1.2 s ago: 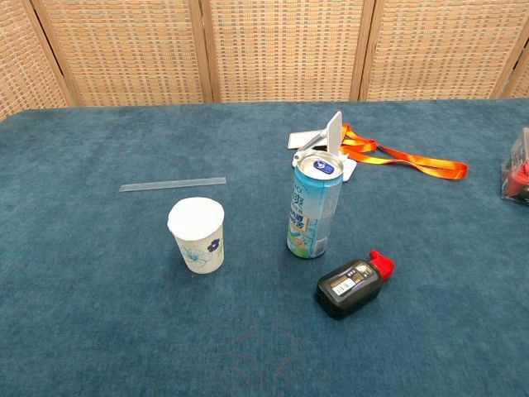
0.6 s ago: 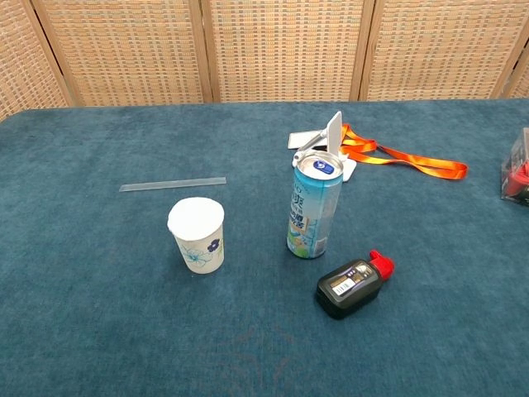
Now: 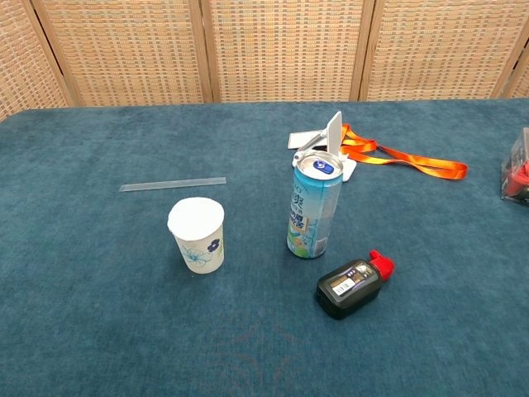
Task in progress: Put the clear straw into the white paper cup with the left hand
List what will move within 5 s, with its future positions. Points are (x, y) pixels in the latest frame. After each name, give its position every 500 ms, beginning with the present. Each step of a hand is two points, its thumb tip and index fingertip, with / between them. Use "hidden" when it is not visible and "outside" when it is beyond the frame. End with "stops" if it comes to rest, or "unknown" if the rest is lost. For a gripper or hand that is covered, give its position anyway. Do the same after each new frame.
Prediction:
clear plastic straw: (173, 184) (173, 184) (173, 184) (173, 184) (173, 184) (173, 184) (172, 185) (171, 186) (174, 173) (171, 127) (182, 118)
left robot hand: outside outside (109, 153)/(121, 133) (145, 166)/(152, 153) (161, 175)/(165, 164) (167, 183)/(171, 173) (169, 188)/(172, 179) (169, 192)/(170, 184) (170, 176)/(172, 170) (165, 134)/(168, 128) (177, 135)/(179, 126)

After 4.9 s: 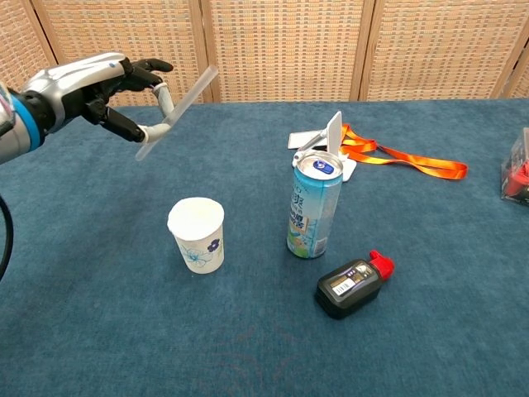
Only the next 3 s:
clear plastic straw: (176, 113) (208, 136) (197, 148) (206, 174) (215, 201) stops
left robot hand: (169, 127)/(171, 119) (206, 165)/(211, 153) (194, 172)/(199, 162) (198, 193)/(206, 165) (194, 213)/(214, 145) (148, 184)/(167, 95) (36, 187)/(64, 74)

